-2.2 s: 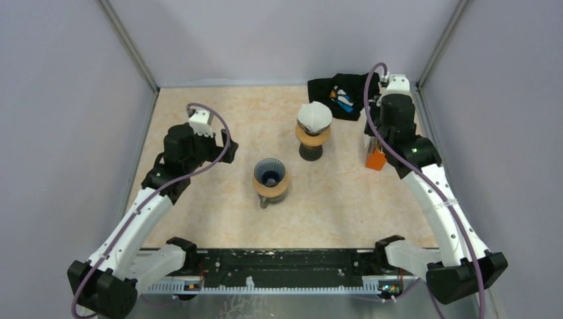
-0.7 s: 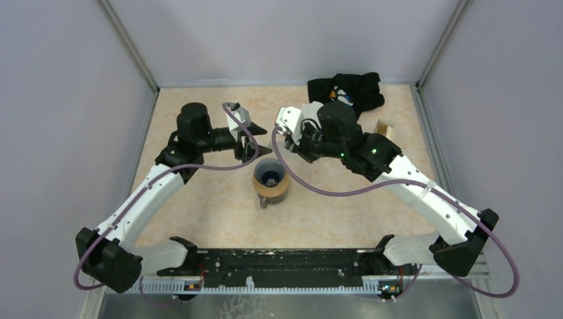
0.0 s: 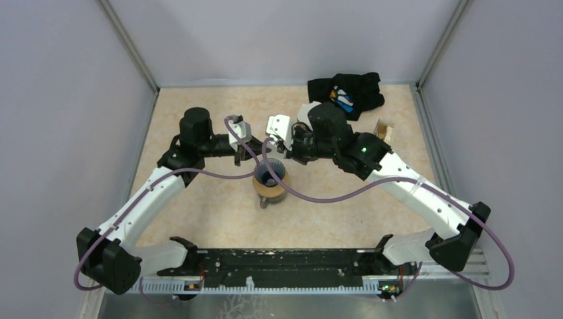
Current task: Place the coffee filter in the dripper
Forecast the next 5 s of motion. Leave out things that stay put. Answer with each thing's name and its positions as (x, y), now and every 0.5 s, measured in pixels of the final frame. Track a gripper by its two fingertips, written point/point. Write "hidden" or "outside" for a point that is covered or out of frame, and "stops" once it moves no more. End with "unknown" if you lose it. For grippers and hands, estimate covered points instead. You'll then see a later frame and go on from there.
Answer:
white paper coffee filter: (273, 153) (273, 154) (272, 157) (270, 161) (269, 161) (271, 163) (273, 165) (274, 160) hidden hidden hidden
robot's left gripper: (271, 149)/(271, 150) (265, 156)/(265, 156) (261, 157)/(261, 157) (262, 158)/(262, 158) (262, 158)/(262, 158) (262, 160)/(262, 160) (264, 162)/(264, 162) (260, 149)/(263, 163) (247, 134)/(256, 148) (250, 143)/(259, 147) (258, 148)/(266, 148)
robot's right gripper: (277, 150)/(277, 150) (279, 152)/(281, 144) (277, 149)/(280, 137) (270, 157)/(272, 145) (269, 158)/(270, 146) (272, 162)/(274, 152) (272, 160)/(272, 159) (275, 158)/(275, 157) (283, 150)/(283, 149) (293, 144)/(294, 144) (292, 137)/(293, 136)

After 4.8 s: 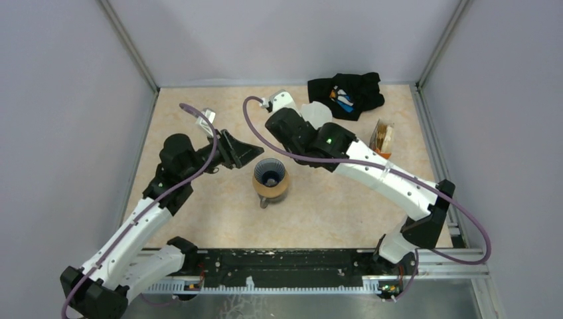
white paper coffee filter: hidden hidden (268, 153) (268, 154) (267, 158) (267, 161) (267, 160) (268, 159) (268, 163) stops
robot's left gripper: (255, 148)/(263, 149) (262, 146)/(270, 144) (267, 150)/(277, 145) (264, 149)/(271, 147) (260, 149)/(260, 149) (261, 163)/(261, 163) (263, 166)/(263, 166) (258, 168)/(258, 168) (258, 170)/(260, 170) (254, 171)/(261, 171) (249, 171)/(261, 172)
robot's right gripper: (295, 139)/(295, 138) (289, 139)/(289, 139) (284, 141)/(285, 141) (281, 143)/(281, 143) (275, 147)/(276, 147) (276, 152)/(279, 150) (281, 153)/(281, 153) (282, 155)/(283, 154) (280, 159)/(280, 159) (278, 161)/(279, 161) (279, 164)/(284, 162)

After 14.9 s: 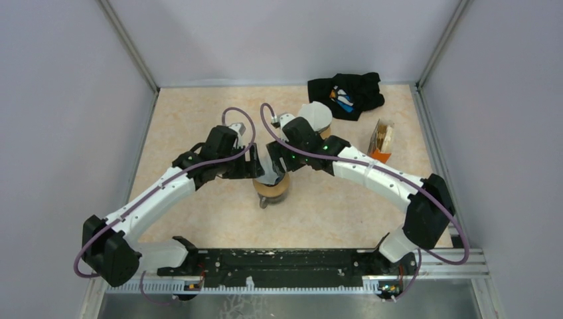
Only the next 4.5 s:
robot's left gripper: (244, 173)/(264, 172) (242, 175)/(262, 174) (240, 176)/(260, 175) (241, 175)/(261, 174) (240, 171)/(261, 170) (218, 157)/(240, 153) (180, 152)/(205, 145) (161, 157)/(188, 150) (158, 150)/(185, 143) (157, 150)/(184, 143)
robot's right gripper: (274, 168)/(291, 159) (277, 174)/(294, 163) (279, 175)/(296, 164) (277, 175)/(295, 164) (278, 166)/(298, 155) (314, 138)/(339, 133) (358, 140)/(389, 142) (371, 148)/(402, 152) (379, 146)/(411, 152) (381, 145)/(414, 151)

